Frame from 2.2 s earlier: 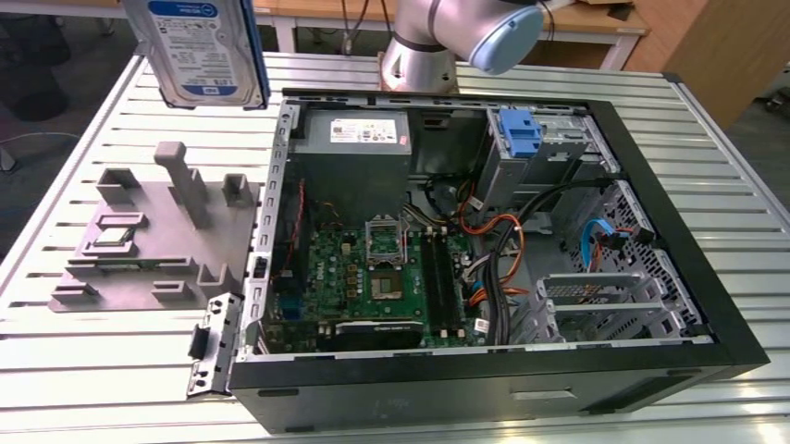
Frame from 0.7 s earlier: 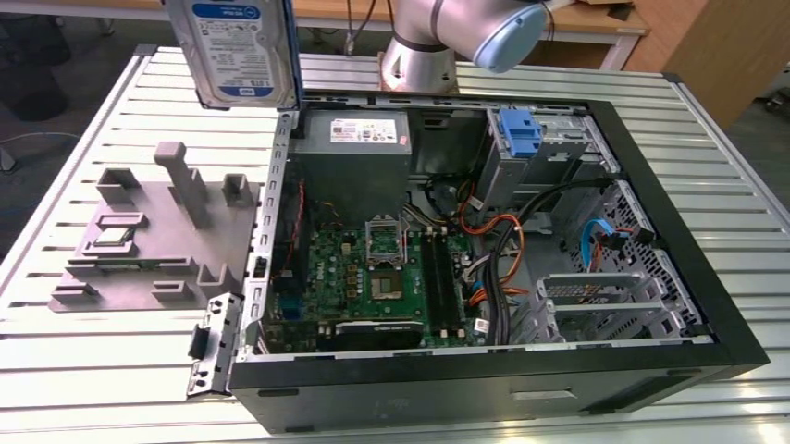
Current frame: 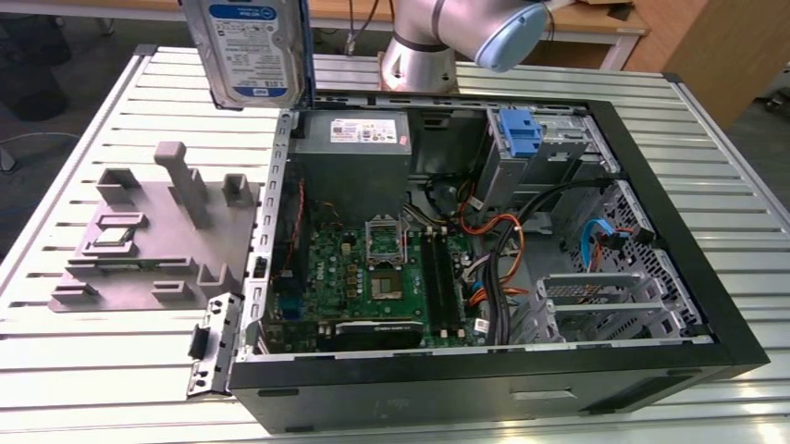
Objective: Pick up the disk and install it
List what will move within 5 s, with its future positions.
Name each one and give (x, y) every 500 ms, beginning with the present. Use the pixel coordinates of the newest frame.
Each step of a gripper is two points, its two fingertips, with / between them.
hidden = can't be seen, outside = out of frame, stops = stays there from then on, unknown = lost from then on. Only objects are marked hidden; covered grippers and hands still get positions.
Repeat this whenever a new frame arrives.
hard disk in blue caddy: (249, 39) (267, 41) (282, 41) (300, 42) (319, 43) (339, 43) (359, 45) (378, 46) (395, 47) (411, 47) (427, 48)
gripper: outside/(245, 8) outside/(262, 9) outside/(281, 9) outside/(299, 10) outside/(319, 11) outside/(340, 12) outside/(363, 13) outside/(386, 14) (404, 1)/(405, 15) (420, 1)/(422, 15) (434, 2)/(437, 16)

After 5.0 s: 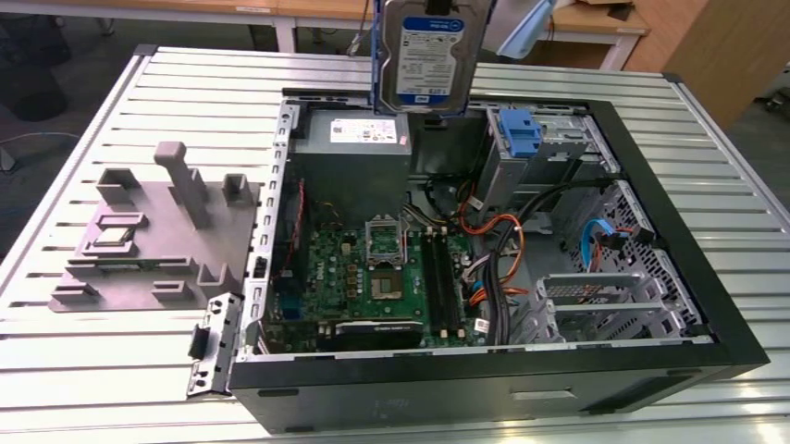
hard disk in blue caddy: (427, 48) (436, 51) (444, 54) (451, 58) (454, 63) (456, 68) (458, 73) (459, 76) (460, 78) stops
gripper: (434, 2)/(437, 16) (445, 3)/(448, 17) (452, 6)/(456, 20) (457, 11)/(461, 25) (459, 15)/(463, 30) (462, 20)/(466, 35) (464, 25)/(468, 41) (466, 30)/(471, 47) stops

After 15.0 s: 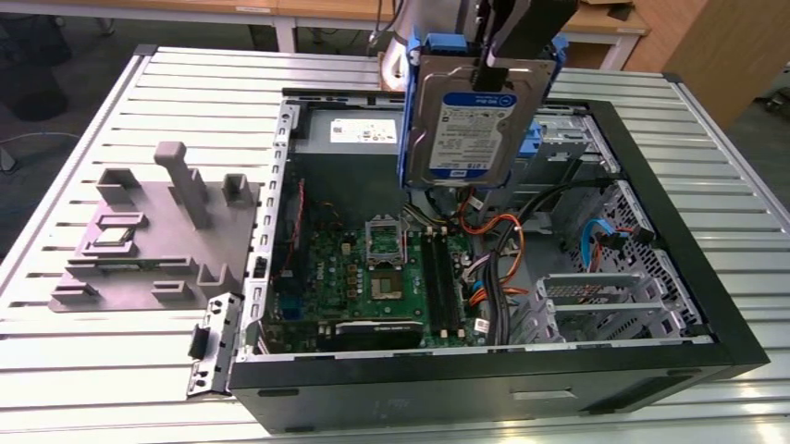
hard disk in blue caddy: (473, 116) (474, 121) (476, 126) (477, 131) (478, 135) (480, 140) (481, 146) (481, 148) (481, 148) stops
gripper: (480, 69)/(486, 89) (482, 75)/(488, 95) (483, 80)/(489, 100) (485, 84)/(491, 105) (486, 88)/(492, 110) (487, 92)/(494, 114) (489, 97)/(495, 119) (490, 100)/(496, 123) stops

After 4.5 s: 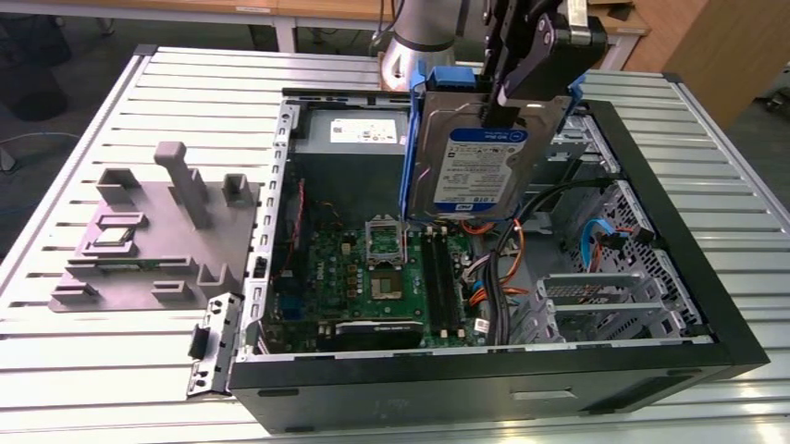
hard disk in blue caddy: (481, 149) (483, 154) (485, 159) (486, 164) (488, 169) (489, 173) (490, 177) (490, 179) (491, 179) (494, 179) (504, 180)
gripper: (490, 101)/(496, 124) (491, 104)/(497, 127) (493, 110)/(499, 134) (495, 116)/(502, 141) (497, 122)/(504, 146) (499, 127)/(506, 152) (500, 131)/(507, 157) (500, 132)/(507, 158) (500, 132)/(507, 158) (502, 132)/(510, 158) (511, 132)/(519, 158)

